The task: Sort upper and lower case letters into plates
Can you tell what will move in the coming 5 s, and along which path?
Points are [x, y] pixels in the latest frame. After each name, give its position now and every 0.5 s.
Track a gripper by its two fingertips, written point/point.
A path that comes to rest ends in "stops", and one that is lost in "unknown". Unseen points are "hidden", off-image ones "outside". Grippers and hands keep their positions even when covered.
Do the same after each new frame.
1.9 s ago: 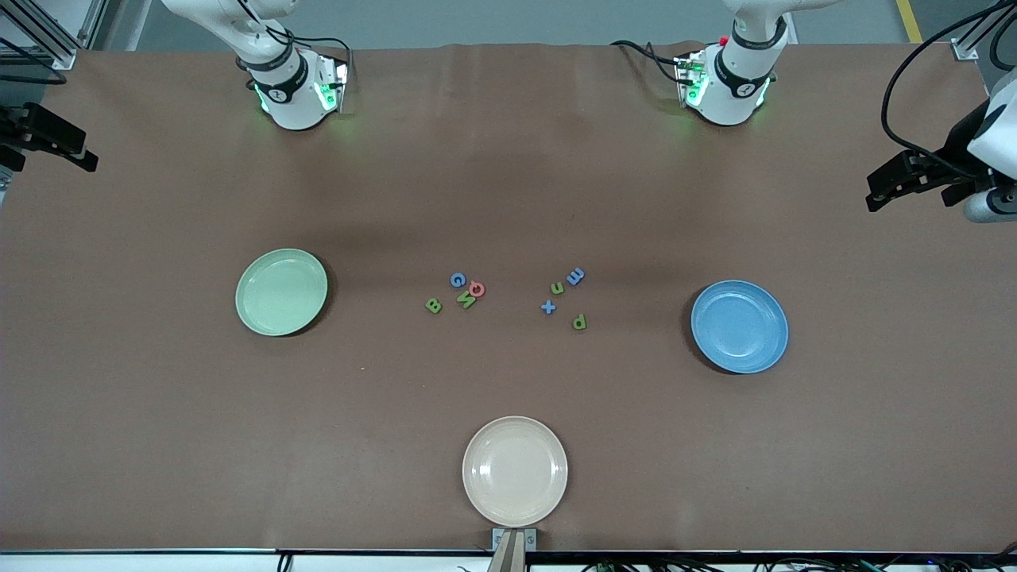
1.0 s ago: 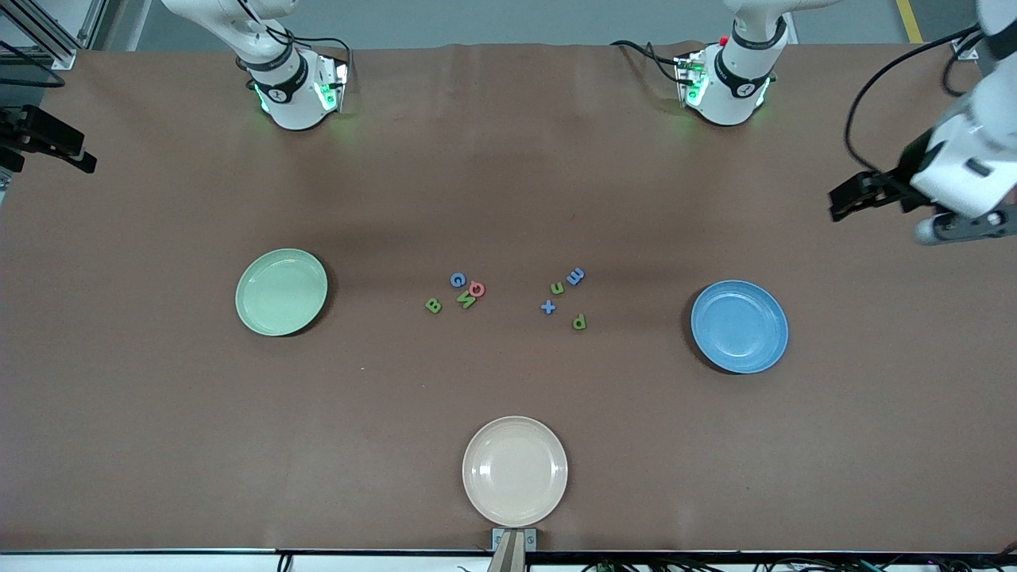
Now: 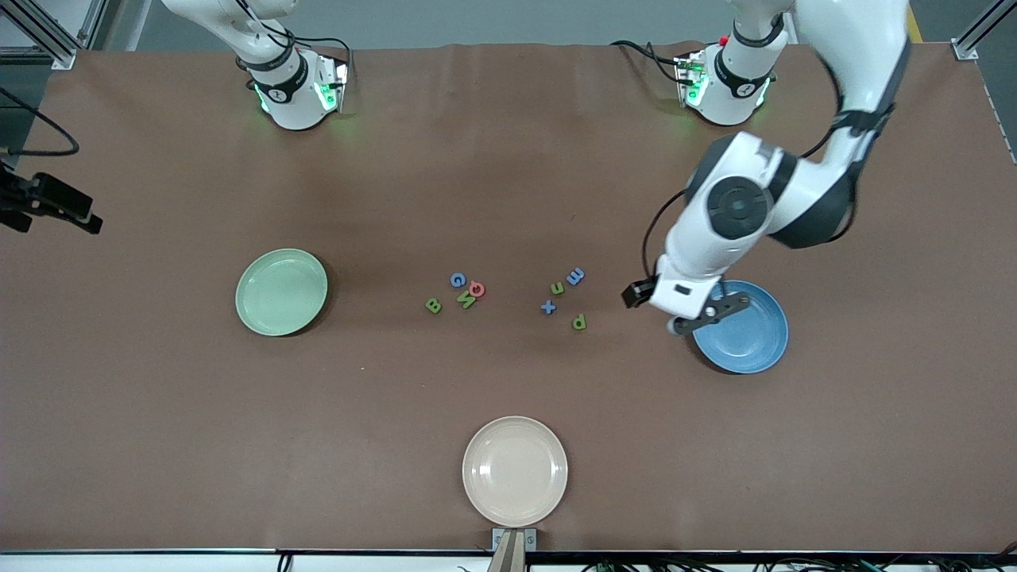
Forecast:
green letter p: [578, 323] [578, 323] hidden hidden hidden hidden hidden hidden hidden [736, 316] [736, 316]
robot's left gripper: [637, 303]/[680, 285] [582, 320]/[616, 299] [559, 324]/[586, 310] [566, 327]/[588, 315] [572, 326]/[582, 320] [612, 343]/[623, 337] [713, 335]/[725, 329] [729, 322]/[751, 310] [654, 327]/[687, 300] [559, 324]/[583, 297] [542, 328]/[561, 307]
robot's right gripper: [33, 226]/[98, 228] [58, 256]/[118, 259] [182, 251]/[232, 275] [341, 287]/[372, 319] [396, 299]/[423, 327] [411, 295]/[436, 320] [424, 297]/[444, 316] [431, 300]/[444, 312] [424, 303]/[435, 313] [347, 314]/[359, 322] [288, 294]/[301, 299]

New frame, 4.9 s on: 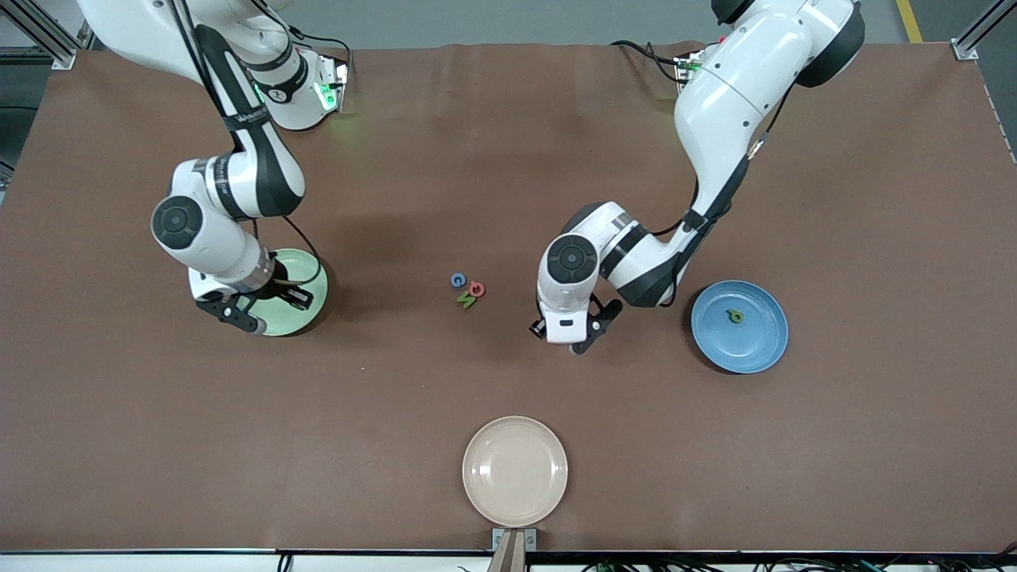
robot's left gripper: [544, 329]/[564, 307] [539, 324]/[557, 304] [540, 323]/[556, 302] [538, 319]/[552, 300] [538, 317]/[550, 300] [541, 315]/[548, 305] [583, 353]/[589, 342] [698, 343]/[706, 333] [731, 328]/[741, 314] [678, 327]/[704, 296] [599, 298]/[621, 274]
robot's right gripper: [293, 298]/[307, 304] [291, 279]/[304, 284] [287, 272]/[300, 277] [274, 265]/[308, 279] [323, 272]/[356, 294] [393, 290]/[422, 315] [431, 298]/[458, 323] [448, 293]/[471, 315] [459, 294]/[472, 306] [456, 292]/[466, 302] [365, 305]/[377, 313]

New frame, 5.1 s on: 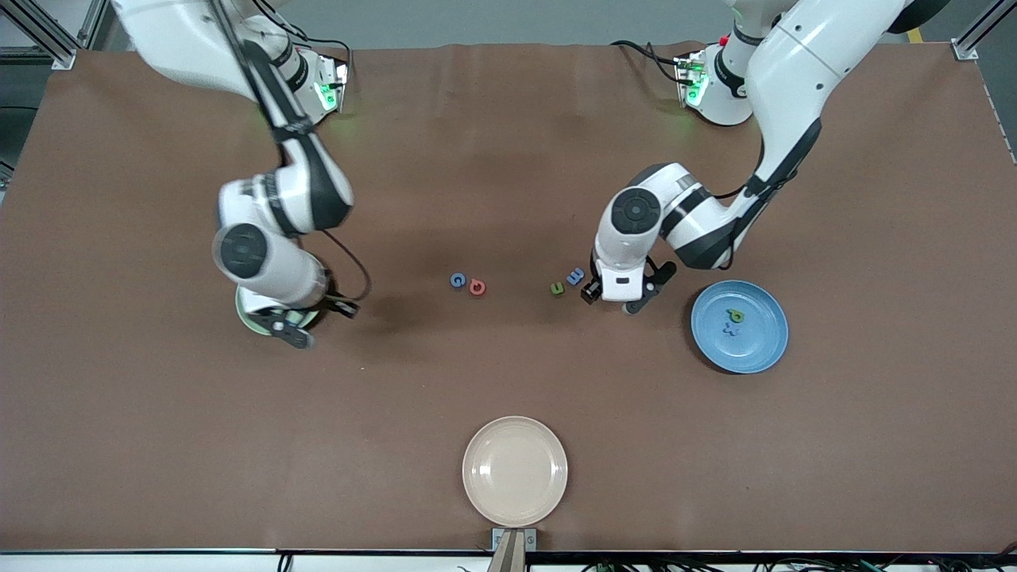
blue letter m: [575, 276] hidden hidden hidden hidden hidden hidden hidden hidden [758, 345] [758, 345]
robot's left gripper: [593, 296]/[615, 274] [574, 295]/[595, 274] [568, 290]/[589, 270] [566, 286]/[585, 267] [571, 282]/[582, 270] [633, 312]/[646, 299] [733, 335]/[744, 320] [730, 336]/[752, 307] [656, 319]/[686, 289] [606, 303]/[640, 280] [576, 298]/[612, 284]
robot's right gripper: [338, 302]/[351, 309] [265, 284]/[278, 288] [249, 292]/[262, 295] [250, 291]/[276, 296] [279, 278]/[317, 294] [376, 265]/[407, 288] [423, 265]/[450, 291] [445, 270]/[468, 295] [453, 272]/[467, 287] [448, 279]/[457, 290] [377, 289]/[390, 299]

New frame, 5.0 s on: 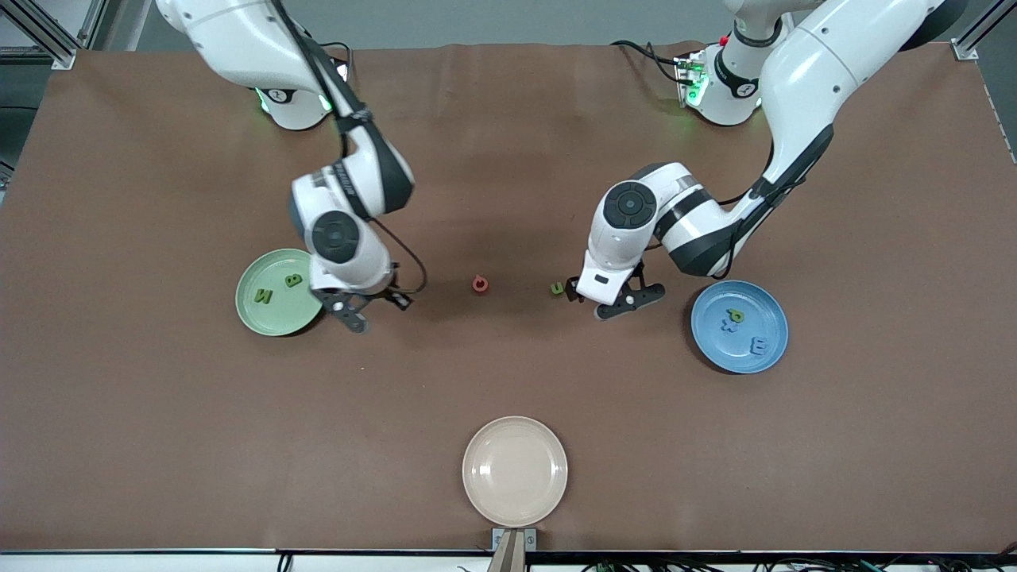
robot's left gripper: [580, 298]/[616, 284] [544, 294]/[574, 285] [545, 292]/[570, 285] [546, 290]/[568, 283] [550, 292]/[569, 285] [548, 295]/[568, 288] [548, 295]/[565, 289] [550, 294]/[561, 290] [569, 307]/[580, 302] [633, 341]/[645, 336] [748, 352]/[761, 346]
robot's right gripper: [386, 288]/[398, 298] [299, 289]/[313, 297] [287, 292]/[299, 299] [294, 291]/[308, 298] [292, 279]/[326, 298] [382, 270]/[412, 296] [440, 279]/[471, 303] [466, 274]/[498, 294] [470, 272]/[498, 290] [476, 277]/[494, 288] [477, 280]/[490, 288]

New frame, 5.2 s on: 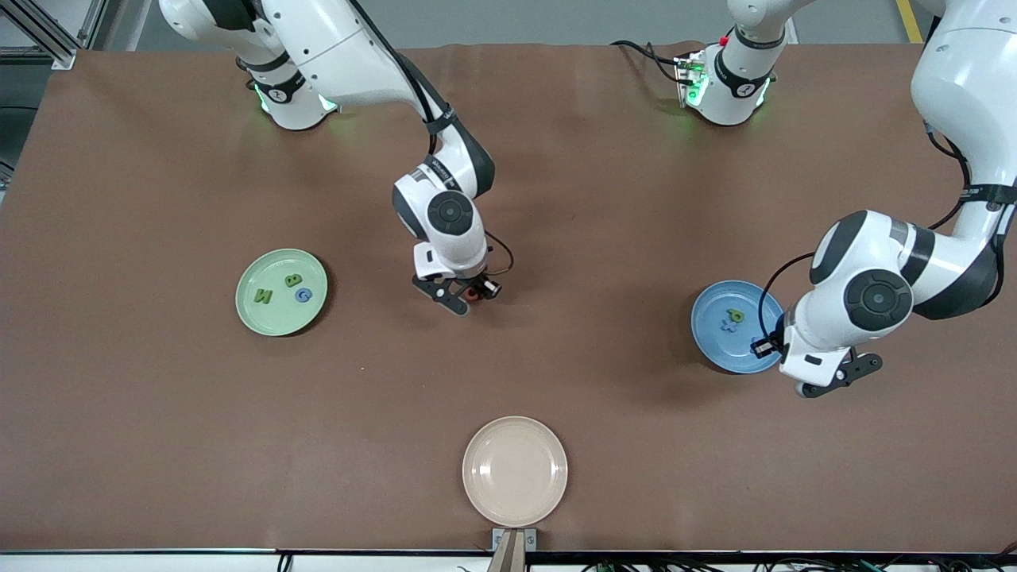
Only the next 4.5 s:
red letter Q: [472, 292] hidden [306, 304] [266, 304] [275, 304] stops
robot's left gripper: [766, 345]/[778, 339] [759, 337]/[782, 325] [768, 355]/[811, 334] [841, 342]/[902, 327] [877, 311]/[951, 300] [847, 291]/[916, 281] [882, 248]/[953, 238] [898, 196]/[970, 187] [891, 192]/[962, 184] [889, 195]/[960, 187]
robot's right gripper: [470, 285]/[483, 293] [384, 303]/[399, 310] [301, 297]/[317, 300] [261, 299]/[276, 300] [270, 299]/[284, 301] [261, 302]/[290, 305] [231, 305]/[273, 305] [206, 303]/[251, 303] [147, 292]/[199, 293] [93, 270]/[151, 272]

